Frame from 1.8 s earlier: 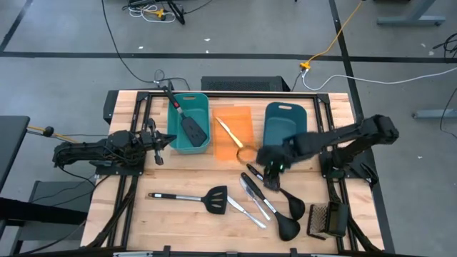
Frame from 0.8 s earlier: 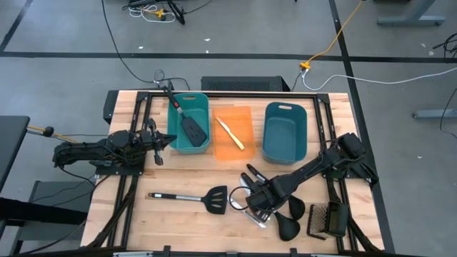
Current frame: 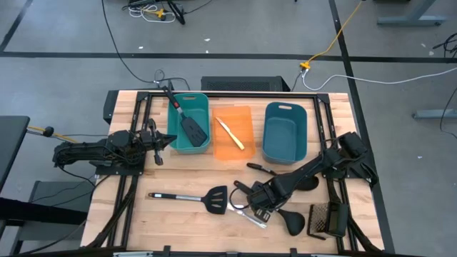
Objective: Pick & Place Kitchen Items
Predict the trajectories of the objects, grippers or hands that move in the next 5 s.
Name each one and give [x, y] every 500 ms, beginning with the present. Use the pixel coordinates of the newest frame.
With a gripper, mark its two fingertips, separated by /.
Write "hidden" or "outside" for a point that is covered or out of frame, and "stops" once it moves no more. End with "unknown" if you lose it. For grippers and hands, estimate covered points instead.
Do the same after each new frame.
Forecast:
black ladle with steel shaft: [271, 208] [264, 199] [276, 172] [291, 148] [304, 131] [304, 121] [293, 120] [283, 120] stops
robot's right gripper: [267, 206]/[268, 204] [260, 197]/[261, 195] [266, 168]/[265, 164] [292, 144]/[292, 141] [302, 138]/[302, 135] [302, 112]/[304, 109] [281, 115]/[283, 113] [276, 118]/[278, 117] [278, 118]/[280, 116] [275, 114]/[279, 111] [275, 110]/[277, 106]

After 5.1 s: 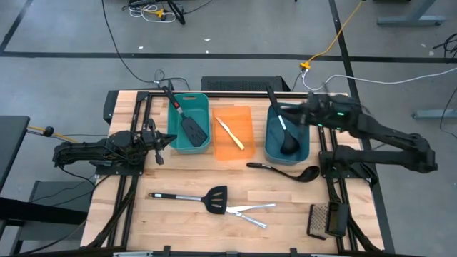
black slotted turner with steel shaft: [191, 198] [191, 198] [191, 198] [191, 198] [191, 198] [191, 198] [191, 198] [193, 199] [195, 199] [196, 196] [180, 174]
robot's left gripper: [177, 136]/[177, 137] [177, 136]/[177, 137] [177, 136]/[177, 137] [178, 139]/[178, 140] [190, 160]/[190, 161] [184, 184]/[183, 192] [185, 193]/[182, 205] [185, 192]/[184, 202] [184, 196]/[182, 199] [189, 191]/[188, 194] [178, 172]/[177, 176]
robot's right gripper: [280, 114]/[281, 110] [299, 133]/[299, 133] [295, 137]/[295, 137] [290, 145]/[290, 145] [289, 148]/[289, 148] stops

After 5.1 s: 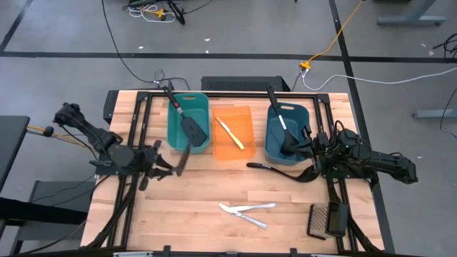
black slotted turner with steel shaft: [176, 170] [156, 141] [176, 102] [172, 92] [175, 107] [176, 113] [180, 116] [184, 117] stops
robot's left gripper: [174, 170]/[173, 173] [169, 149]/[169, 153] [169, 96]/[171, 99] [166, 86]/[165, 89] [168, 100]/[166, 102] [171, 109]/[168, 111] [173, 108]/[170, 111] [173, 97]/[170, 101] [191, 139]/[191, 142] [194, 145]/[194, 156] [194, 147]/[194, 155]

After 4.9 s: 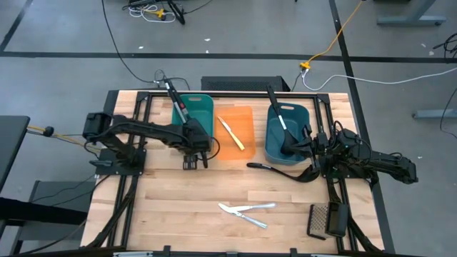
robot's left gripper: [195, 145]/[194, 156] [193, 152]/[193, 152] [189, 152]/[189, 152] [188, 148]/[188, 153] [183, 141]/[183, 150] [181, 145]/[181, 145] [181, 152]/[181, 152] [180, 150]/[180, 151] stops
robot's right gripper: [288, 148]/[288, 148] [288, 148]/[288, 148] [288, 148]/[288, 148] [288, 148]/[288, 148] [288, 148]/[288, 148] [288, 148]/[288, 148] [288, 148]/[288, 148] [290, 140]/[290, 140] [272, 150]/[272, 149] [260, 180]/[260, 177] [259, 204]/[259, 195]

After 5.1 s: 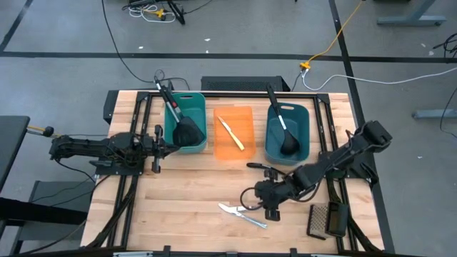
silver table knife: [251, 208] [251, 208] [250, 207] [249, 206] [247, 202] [242, 195] stops
robot's left gripper: [180, 147]/[180, 148] [180, 147]/[180, 148] [180, 148]/[180, 148] [180, 148]/[180, 148] [180, 148]/[180, 149] [188, 163]/[187, 163] [208, 180]/[208, 180] [221, 194]/[221, 194] stops
robot's right gripper: [259, 205]/[259, 196] [260, 212]/[260, 203] [269, 211]/[269, 202] [269, 204]/[269, 201] [266, 201]/[266, 197] [260, 195]/[260, 190] [260, 195]/[260, 191] [260, 196]/[260, 192] [260, 197]/[260, 193] [262, 199]/[262, 193] [265, 200]/[266, 193]

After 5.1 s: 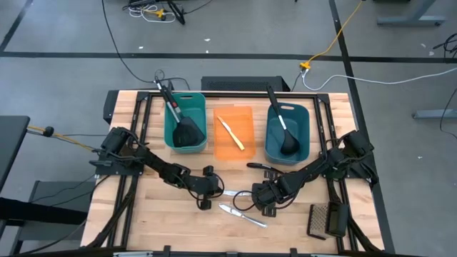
silver table knife: [242, 193] [243, 193] [248, 193] [243, 192] [267, 176] [289, 158] [271, 143] [253, 128] [237, 117] [231, 121] [233, 122]
robot's left gripper: [219, 192]/[219, 192] [219, 192]/[219, 192] [218, 190]/[218, 191] [205, 185]/[205, 185] [188, 157]/[188, 157] stops
robot's right gripper: [266, 201]/[267, 194] [267, 199]/[267, 195] [268, 197]/[268, 193] [264, 195]/[264, 191] [268, 179]/[267, 174] [289, 160]/[289, 156] [296, 152]/[296, 148] [279, 139]/[280, 135] [249, 132]/[251, 130] [241, 139]/[244, 137] [243, 138]/[245, 137]

